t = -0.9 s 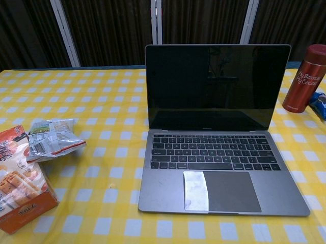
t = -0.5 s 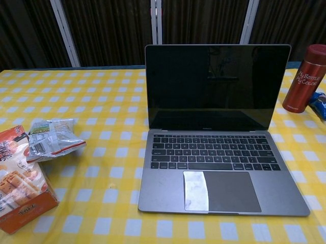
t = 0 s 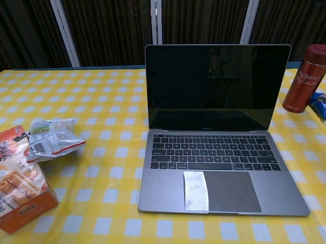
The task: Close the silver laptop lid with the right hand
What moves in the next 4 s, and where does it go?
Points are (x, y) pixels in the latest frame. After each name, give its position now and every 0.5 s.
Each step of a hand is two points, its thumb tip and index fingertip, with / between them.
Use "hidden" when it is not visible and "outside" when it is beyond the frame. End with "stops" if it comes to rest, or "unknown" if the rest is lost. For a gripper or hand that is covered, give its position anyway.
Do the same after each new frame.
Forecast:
silver laptop: (218, 132) (218, 132) (218, 132) (217, 135) (220, 159) (222, 177) (218, 178) stops
right robot hand: outside (258, 20)/(224, 27) (254, 30)/(224, 36) (251, 40)/(220, 49) (253, 72)/(213, 92) (261, 129)/(215, 146) (272, 160)/(224, 167) (296, 143)/(243, 128) (321, 90)/(264, 52)

